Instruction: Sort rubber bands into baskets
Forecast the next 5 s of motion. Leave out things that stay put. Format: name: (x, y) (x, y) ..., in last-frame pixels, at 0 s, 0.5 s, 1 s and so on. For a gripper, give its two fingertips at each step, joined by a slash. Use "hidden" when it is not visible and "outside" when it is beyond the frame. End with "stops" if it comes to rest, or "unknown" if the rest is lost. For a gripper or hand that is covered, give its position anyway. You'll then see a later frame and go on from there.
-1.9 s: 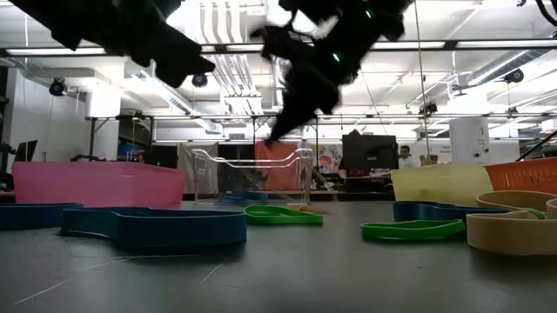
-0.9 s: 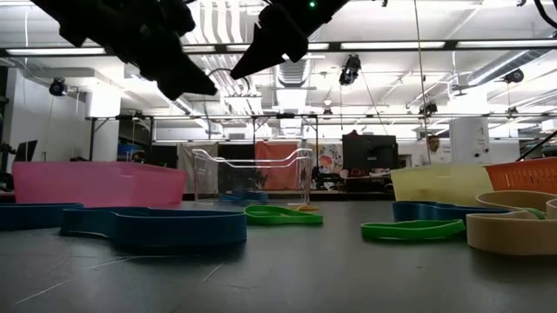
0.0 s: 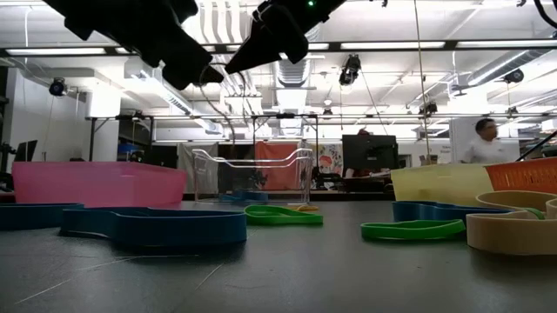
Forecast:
thin yellow rubber band: (223, 103) (223, 100) (156, 123) (128, 144) hidden hidden hidden hidden hidden hidden hidden
thin yellow rubber band: (303, 208) (303, 208) (303, 208) (303, 208) (303, 208) (303, 208) (303, 207) (288, 184) (247, 122) (236, 101) (188, 111)
left gripper: (223, 79)/(212, 57) (219, 70)/(217, 64) (145, 94)/(146, 91) (117, 109)/(120, 106) (146, 103)/(148, 100) (189, 83)/(189, 79) (210, 75)/(206, 66) (215, 81)/(207, 65) (225, 84)/(214, 65) (232, 84)/(226, 76) (189, 94)/(188, 90)
right gripper: (225, 69)/(228, 74) (224, 68)/(228, 73) (233, 80)/(238, 84) (254, 105)/(262, 108) (277, 146)/(285, 149) (293, 186)/(299, 189) (295, 201)/(301, 205) (277, 176)/(282, 179) (237, 101)/(241, 106) (223, 75)/(228, 80) (231, 79)/(237, 86)

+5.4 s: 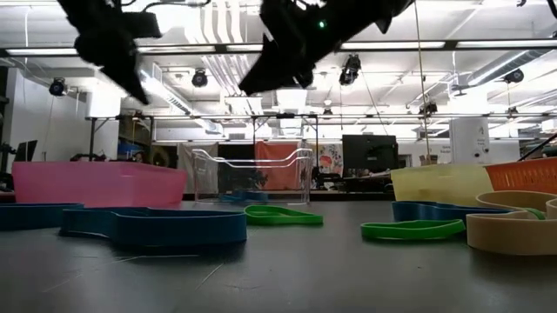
thin yellow rubber band: (142, 123) (124, 144) (124, 161) hidden hidden hidden hidden hidden hidden hidden hidden
green rubber band: (284, 216) (284, 216) (284, 216) (284, 216) (289, 215) (321, 149) (452, 103) hidden hidden hidden hidden
green rubber band: (272, 215) (272, 215) (272, 215) (272, 215) (274, 215) (296, 214) (306, 213) stops
wide blue rubber band: (451, 213) (451, 213) (451, 213) (451, 213) (451, 213) (451, 213) (451, 213) (451, 213) (451, 213) (427, 204) (368, 183)
left gripper: (146, 104)/(149, 102) (115, 134)/(118, 131) (129, 129)/(132, 125) (154, 112)/(157, 107) (172, 97)/(176, 90) (175, 94)/(180, 86) (178, 91)/(183, 84) (184, 91)/(189, 84) (192, 92)/(195, 85) (194, 89)/(196, 83) (186, 81)/(188, 76)
right gripper: (239, 86)/(247, 95) (249, 121)/(260, 130) (265, 144)/(272, 156) (272, 174)/(277, 184) (284, 211)/(290, 216) (316, 144)/(323, 148) (440, 96)/(445, 98) (481, 119)/(488, 122) (433, 161)/(442, 166) (386, 179)/(397, 185) (341, 160)/(351, 165)

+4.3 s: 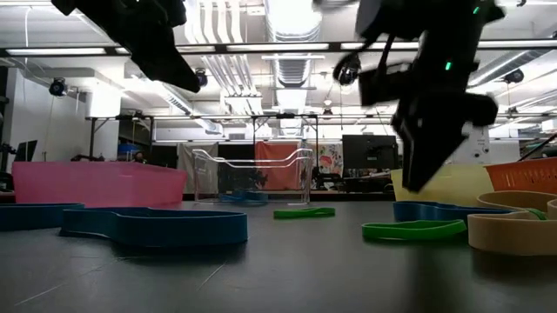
green rubber band: (305, 213) (305, 213) (305, 213) (305, 213) (305, 213) (305, 213) (305, 213) (305, 213) (320, 185) (481, 113) hidden
wide blue rubber band: (451, 213) (392, 192) (332, 170) (273, 149) (275, 174) (278, 190) (283, 189) stops
left gripper: (197, 92)/(199, 86) (189, 84)/(191, 79) (181, 76)/(184, 71) (173, 68)/(176, 63) (172, 77)/(171, 66) (171, 81)/(169, 68) (173, 79)/(168, 64) (188, 71)/(181, 51) (198, 82)/(191, 63) stops
right gripper: (405, 187)/(415, 193) (359, 168)/(369, 173) (314, 149)/(323, 153) (268, 130)/(277, 133) (268, 119)/(280, 121) (280, 125)/(294, 128) (291, 158)/(297, 160) (312, 201)/(320, 207) (334, 185)/(340, 188) (508, 105)/(514, 107) (505, 100)/(509, 104)

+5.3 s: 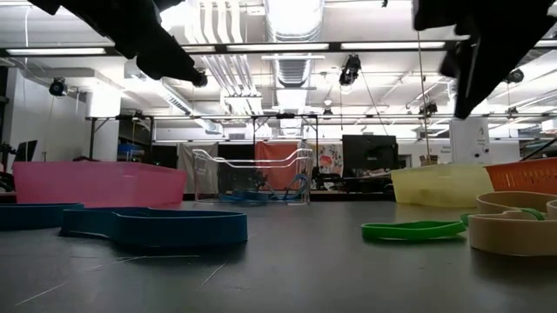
wide tan rubber band: (520, 205) (517, 199) (487, 176) (420, 124) (437, 165) (440, 191) stops
wide blue rubber band: (154, 227) (154, 227) (154, 227) (154, 227) (154, 227) (154, 227) (154, 227) (157, 228) (203, 126) (224, 137) (239, 178)
left gripper: (201, 83)/(195, 65) (202, 83)/(195, 64) (202, 81)/(195, 63) (203, 79)/(196, 63) (203, 79)/(196, 63) (185, 110)/(186, 101) (137, 172)/(171, 186) (144, 223)/(159, 219) (214, 91)/(220, 86) (233, 104)/(237, 101) (238, 130)/(242, 127)
right gripper: (455, 116)/(462, 120) (469, 154)/(477, 157) (460, 157)/(468, 159) (411, 86)/(417, 88) (429, 109)/(438, 106) (410, 107)/(423, 103) (380, 93)/(393, 91) (381, 91)/(392, 89) (375, 88)/(387, 87) (361, 98)/(375, 97) (359, 119)/(368, 120)

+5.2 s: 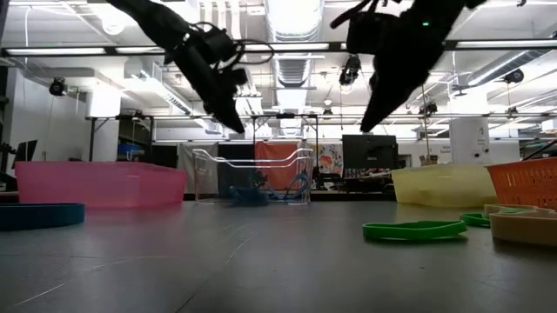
green rubber band: (413, 230) (413, 230) (406, 230) (418, 217) (510, 153) hidden hidden hidden hidden hidden hidden
wide blue rubber band: (38, 217) (38, 217) (38, 217) (38, 217) (38, 217) (38, 217) (100, 179) (204, 116) (230, 128) (226, 183) (231, 190)
left gripper: (240, 133)/(244, 130) (230, 54)/(235, 47) outside outside (91, 106)/(114, 113) (73, 166)/(101, 164) (118, 160)/(140, 154) (214, 84)/(220, 81) (238, 104)/(244, 103) (231, 169)/(242, 166) (228, 125)/(233, 123)
right gripper: (362, 130)/(366, 132) (385, 191)/(416, 183) (379, 211)/(400, 209) (397, 213)/(408, 215) (505, 143)/(514, 145) (554, 118)/(555, 120) (532, 122)/(536, 122) (490, 126)/(502, 123) (440, 109)/(446, 113) (441, 110)/(447, 113) (450, 107)/(457, 110)

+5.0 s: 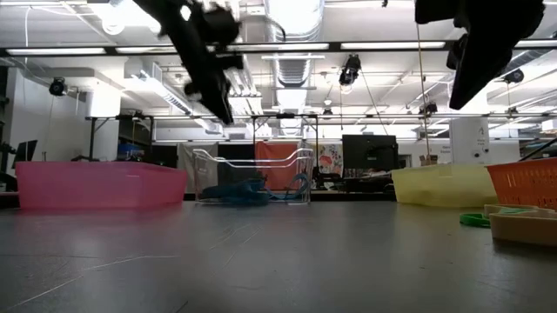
green rubber band: (497, 218) (497, 218) (497, 218) (486, 205) (449, 151) hidden hidden hidden hidden hidden hidden
wide tan rubber band: (526, 225) (526, 225) (526, 225) (526, 225) (526, 225) (526, 225) (513, 217) (452, 175) (391, 134) (433, 159) (460, 177)
left gripper: (228, 125)/(233, 123) (199, 53)/(204, 49) (135, 14)/(169, 5) (131, 11)/(169, 4) (132, 11)/(171, 5) (133, 12)/(174, 9) (135, 13)/(175, 12) (137, 10)/(178, 10) (139, 8)/(181, 8) (139, 8)/(181, 9) (124, 20)/(136, 17)
right gripper: (450, 107)/(457, 110) (453, 167)/(474, 171) (449, 199)/(477, 201) (451, 202)/(469, 203) (471, 126)/(479, 128) (530, 108)/(541, 107) (460, 121)/(477, 111) (434, 114)/(446, 109) (409, 107)/(415, 107) (439, 136)/(445, 137) (369, 114)/(374, 117)

